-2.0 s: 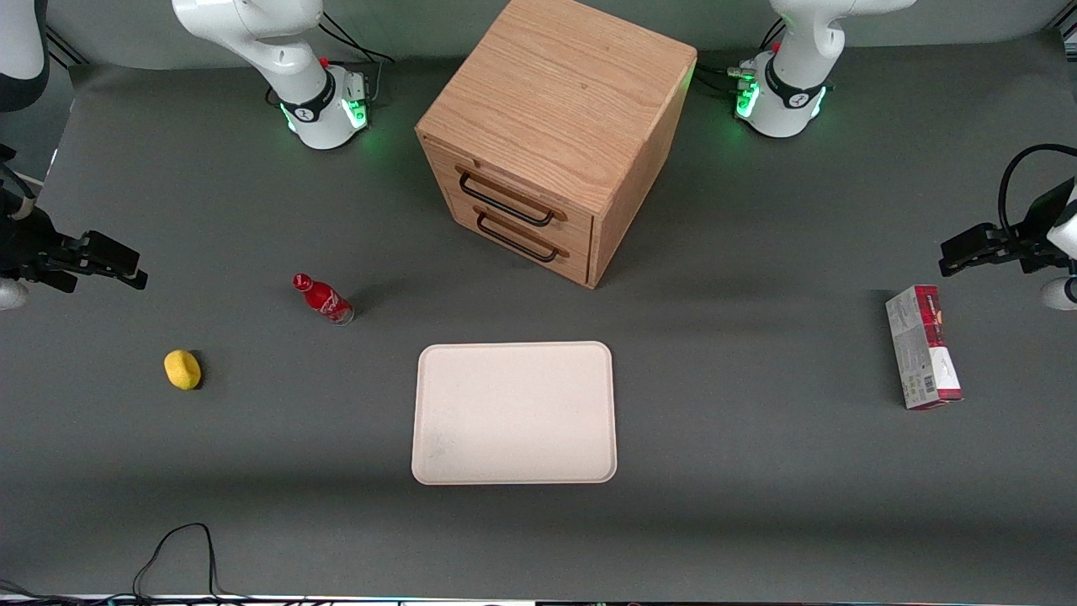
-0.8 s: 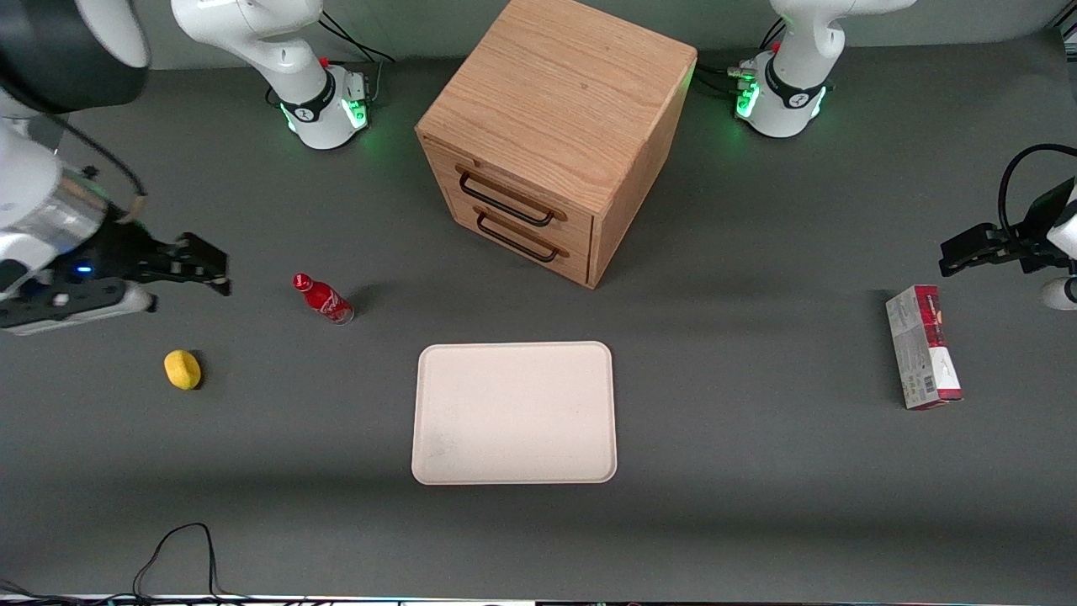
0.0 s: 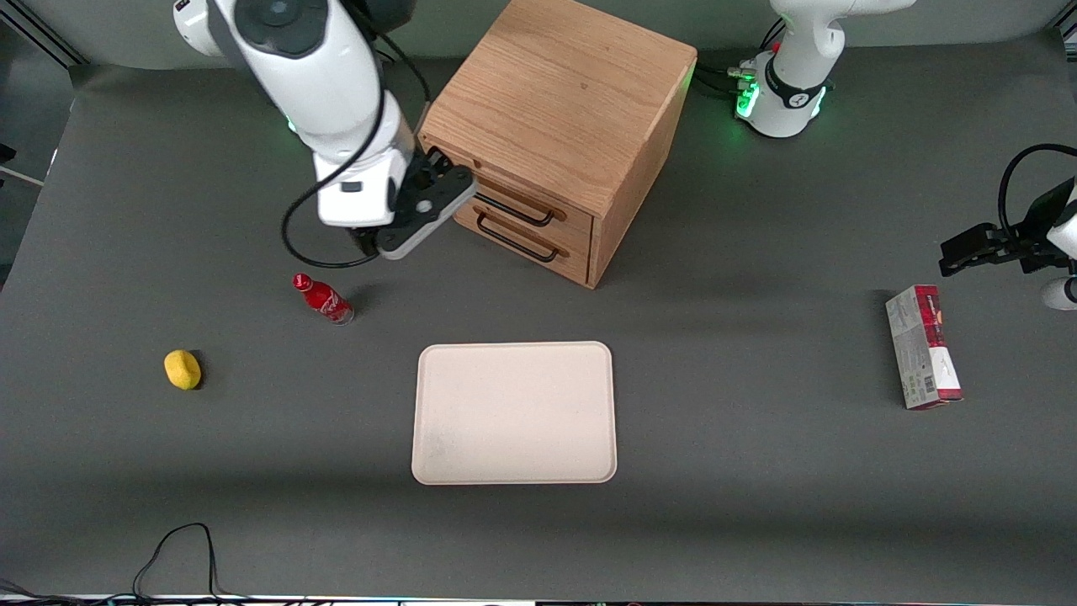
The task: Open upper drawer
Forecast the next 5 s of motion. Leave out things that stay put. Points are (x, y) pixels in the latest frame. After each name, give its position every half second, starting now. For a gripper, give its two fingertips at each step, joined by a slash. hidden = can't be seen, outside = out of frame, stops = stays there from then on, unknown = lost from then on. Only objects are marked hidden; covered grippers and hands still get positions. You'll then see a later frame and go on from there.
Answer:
wooden upper drawer with black handle: (542, 143) (542, 143) (542, 143) (542, 143) (542, 143) (542, 143) (540, 145) (539, 148) (537, 151) (523, 175) (512, 194)
gripper: (396, 252)/(445, 210) (455, 230)/(492, 185) (465, 230)/(492, 180) (470, 228)/(496, 178) (472, 242)/(497, 194) (474, 247)/(498, 201) (476, 250)/(500, 205) (477, 258)/(501, 213) (472, 263)/(497, 219) (450, 292)/(479, 248) (438, 312)/(468, 267)

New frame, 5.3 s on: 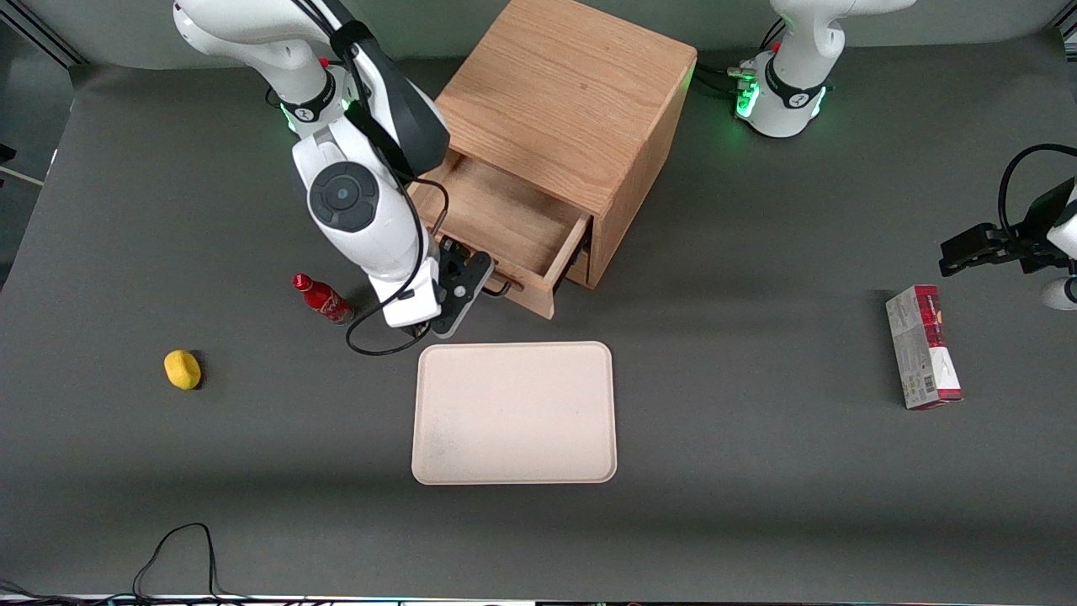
wooden upper drawer with black handle: (507, 204) (496, 220) (486, 236) (478, 249) stops
gripper: (431, 324)/(461, 279) (413, 348)/(445, 302) (395, 368)/(429, 323) (390, 376)/(425, 331) (370, 373)/(409, 324) (293, 348)/(351, 305) (158, 323)/(232, 299) (87, 301)/(159, 292) (71, 293)/(138, 288) stops

